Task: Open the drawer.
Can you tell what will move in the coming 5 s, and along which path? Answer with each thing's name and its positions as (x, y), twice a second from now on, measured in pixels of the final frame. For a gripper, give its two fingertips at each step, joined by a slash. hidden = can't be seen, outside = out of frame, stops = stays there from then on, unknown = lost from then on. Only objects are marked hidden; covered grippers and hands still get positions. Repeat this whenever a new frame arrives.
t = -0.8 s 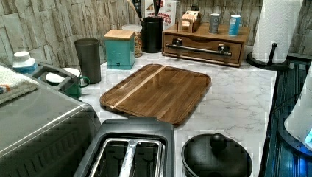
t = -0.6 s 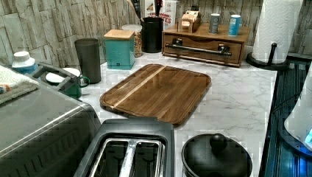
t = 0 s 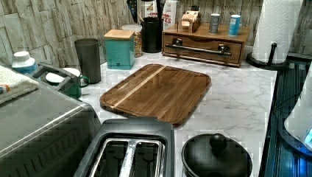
black robot gripper: (136, 22)/(159, 19) (151, 24)/(168, 22) (165, 26)/(176, 22) (184, 30)/(194, 25) (191, 36)/(201, 30) (191, 45)/(199, 40) (188, 55)/(195, 48) (186, 58)/(193, 50) (186, 59)/(192, 52) (187, 60)/(190, 55) (185, 62)/(188, 57)

